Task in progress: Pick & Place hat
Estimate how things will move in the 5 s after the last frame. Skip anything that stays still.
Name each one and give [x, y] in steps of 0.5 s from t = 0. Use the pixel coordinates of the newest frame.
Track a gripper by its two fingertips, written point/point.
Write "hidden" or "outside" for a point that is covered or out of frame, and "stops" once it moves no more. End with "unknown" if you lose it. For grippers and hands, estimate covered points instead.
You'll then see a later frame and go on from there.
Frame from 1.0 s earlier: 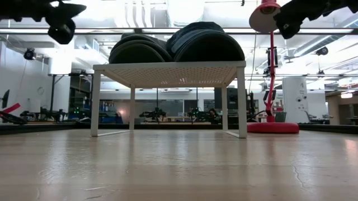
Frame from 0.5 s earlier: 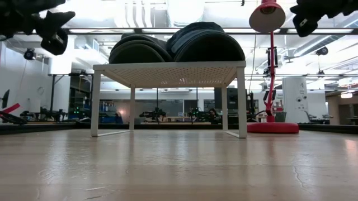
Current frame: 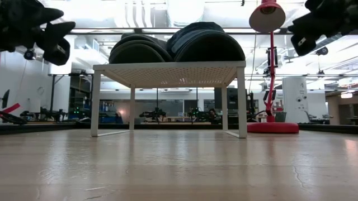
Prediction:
robot's left gripper: [74, 15]/[63, 4] [74, 21]/[63, 10] [73, 27]/[63, 18] stops
robot's right gripper: [293, 22]/[289, 27] [296, 17]/[291, 23] [287, 28]/[283, 33] [281, 47]/[278, 50] stops

